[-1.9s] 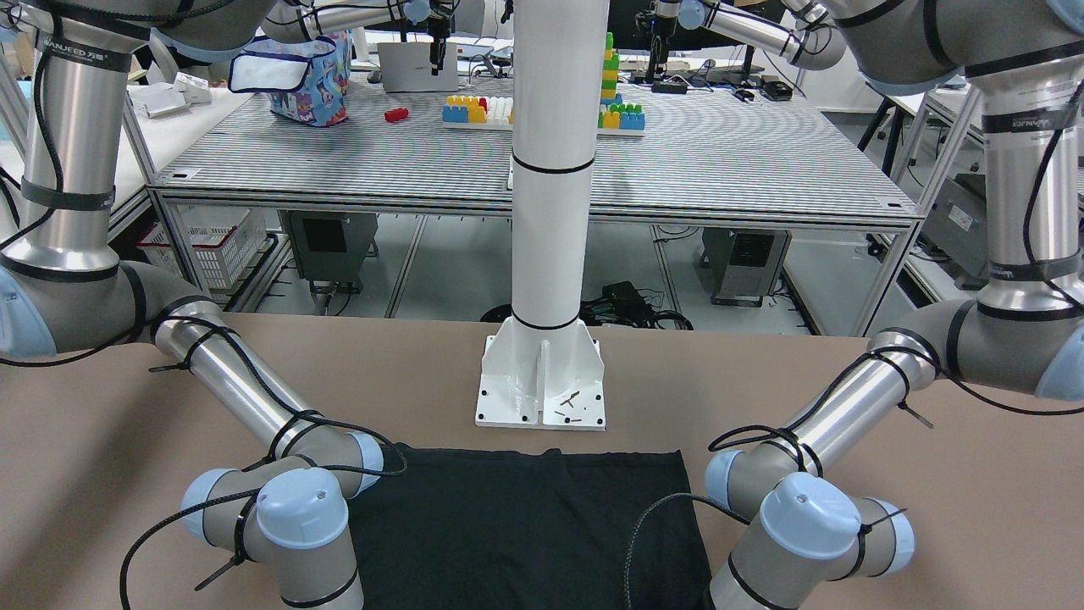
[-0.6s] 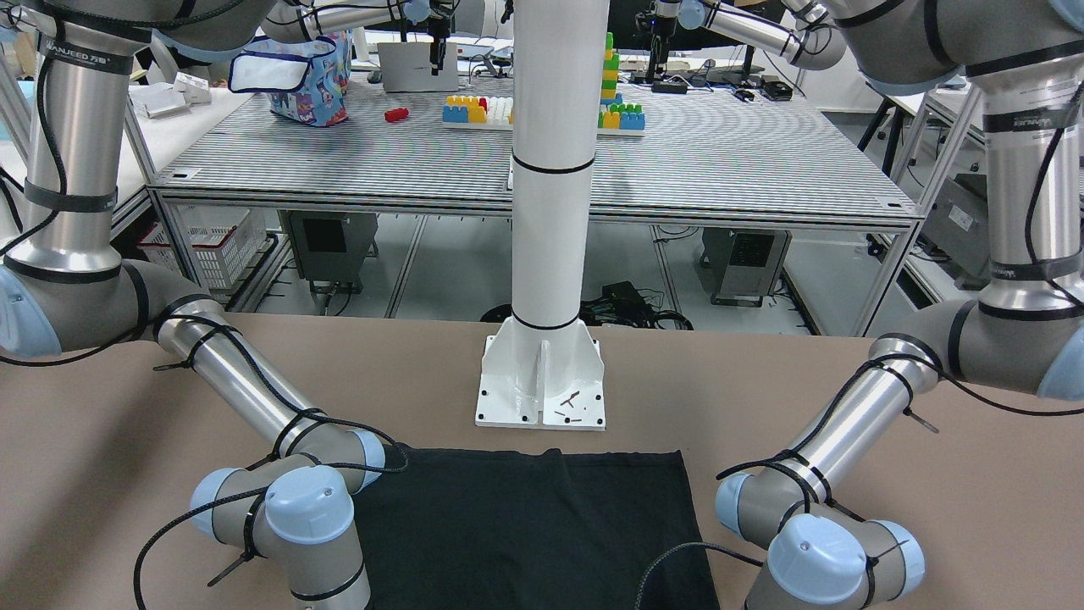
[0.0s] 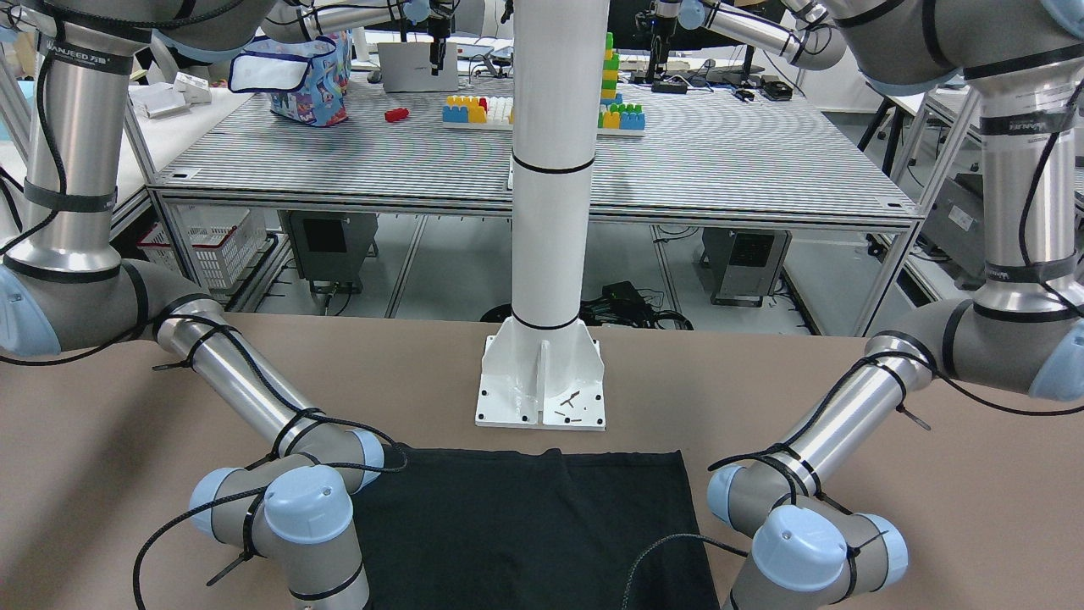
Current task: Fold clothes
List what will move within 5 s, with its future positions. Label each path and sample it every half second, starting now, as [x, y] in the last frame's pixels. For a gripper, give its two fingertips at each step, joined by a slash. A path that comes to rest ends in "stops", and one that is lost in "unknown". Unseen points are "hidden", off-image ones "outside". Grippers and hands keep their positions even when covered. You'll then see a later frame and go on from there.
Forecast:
left gripper: outside outside outside outside outside [346, 449]/[377, 453] [349, 446]/[372, 447] [355, 449]/[367, 450] [361, 448]/[366, 448] [364, 443]/[369, 443] [368, 438]/[373, 438]
right gripper: outside outside outside outside outside [662, 535]/[718, 554] [659, 532]/[715, 551] [661, 534]/[717, 552] [662, 525]/[713, 540] [661, 499]/[702, 509] [659, 474]/[691, 479]

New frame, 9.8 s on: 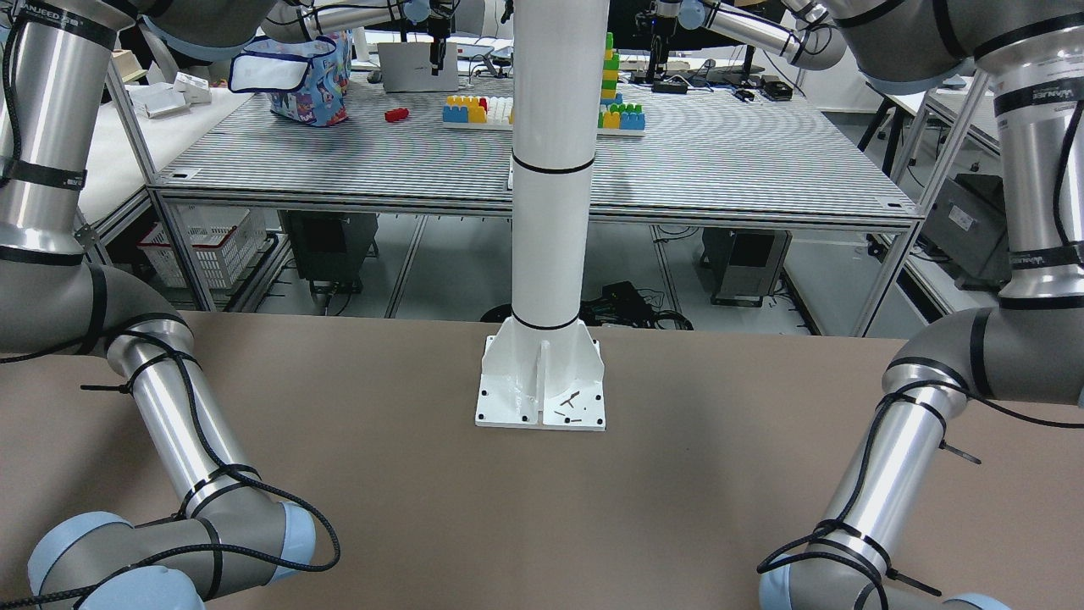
black cloth garment: hidden hidden hidden hidden hidden hidden hidden hidden [436, 549] [450, 539] [457, 534]
left gripper: outside outside outside outside outside outside outside outside [414, 434]/[426, 437] [419, 416]/[447, 420] [408, 436]/[448, 443]

